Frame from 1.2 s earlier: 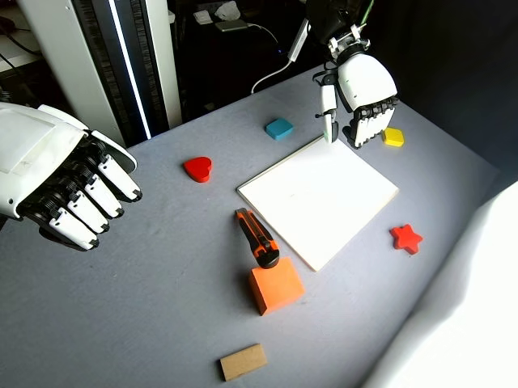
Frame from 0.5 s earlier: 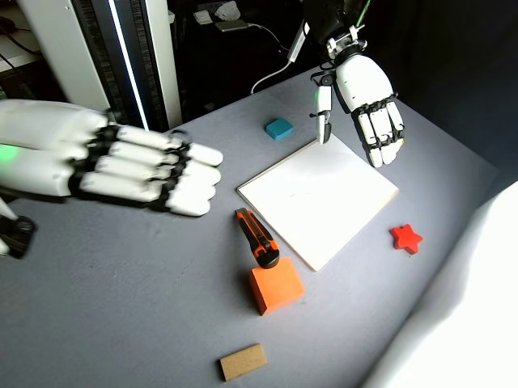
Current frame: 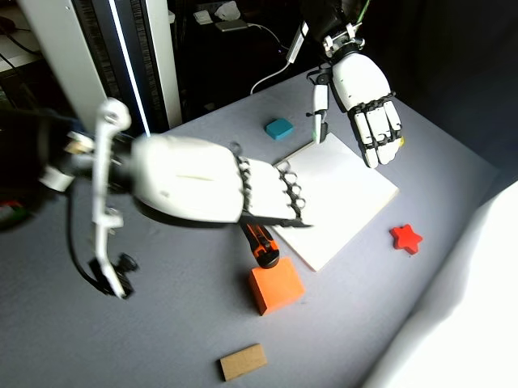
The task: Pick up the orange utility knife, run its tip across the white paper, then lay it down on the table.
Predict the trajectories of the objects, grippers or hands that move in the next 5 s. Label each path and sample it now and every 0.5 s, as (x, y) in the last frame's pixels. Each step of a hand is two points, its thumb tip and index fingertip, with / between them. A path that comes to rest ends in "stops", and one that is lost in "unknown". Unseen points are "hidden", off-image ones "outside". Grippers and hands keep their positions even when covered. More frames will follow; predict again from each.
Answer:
orange cube: (276, 286) (276, 286) (276, 286) (276, 286) (276, 286) (276, 286) (263, 294) (249, 301) (244, 302) stops
left robot hand: (236, 150)/(287, 167) (241, 170)/(276, 186) (236, 225)/(289, 202) (236, 234)/(289, 206) (240, 243)/(290, 212) (245, 251)/(292, 218) (250, 260)/(282, 232) (257, 268)/(274, 239) (274, 269)/(291, 235) (320, 269)/(343, 234) (357, 234)/(371, 208)
right robot hand: (318, 142)/(372, 167) (319, 143)/(373, 168) (312, 147)/(363, 175) (306, 150)/(355, 179) (306, 150)/(354, 179) (306, 150)/(352, 179) (306, 151)/(352, 180) (315, 153)/(362, 180) (340, 153)/(390, 177) (362, 150)/(415, 172) (374, 147)/(427, 167)

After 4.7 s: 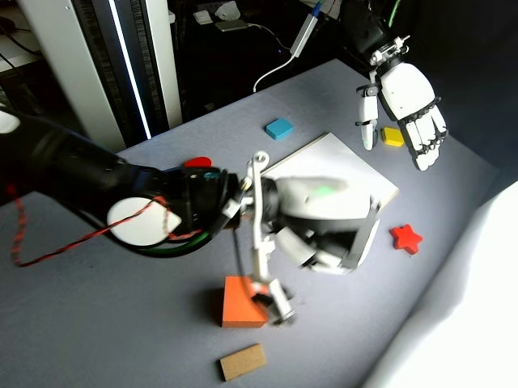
orange and black utility knife: hidden hidden (345, 157) (342, 149) (331, 150) (326, 153) (326, 155) hidden (246, 236) (230, 238) (240, 235)
left robot hand: (344, 269)/(370, 235) (366, 211)/(372, 190) (380, 171)/(376, 157) (376, 161)/(371, 147) (363, 159)/(358, 147) (358, 162)/(353, 151) (360, 167)/(354, 155) (353, 179)/(350, 165) (241, 258)/(265, 228) (220, 273)/(240, 229) (242, 266)/(269, 233)
right robot hand: (369, 149)/(422, 169) (378, 146)/(430, 165) (384, 145)/(435, 164) (383, 146)/(434, 165) (383, 147)/(433, 165) (384, 146)/(434, 165) (384, 146)/(435, 165) (384, 146)/(435, 165) (355, 159)/(404, 185) (316, 166)/(361, 199) (295, 163)/(337, 200)

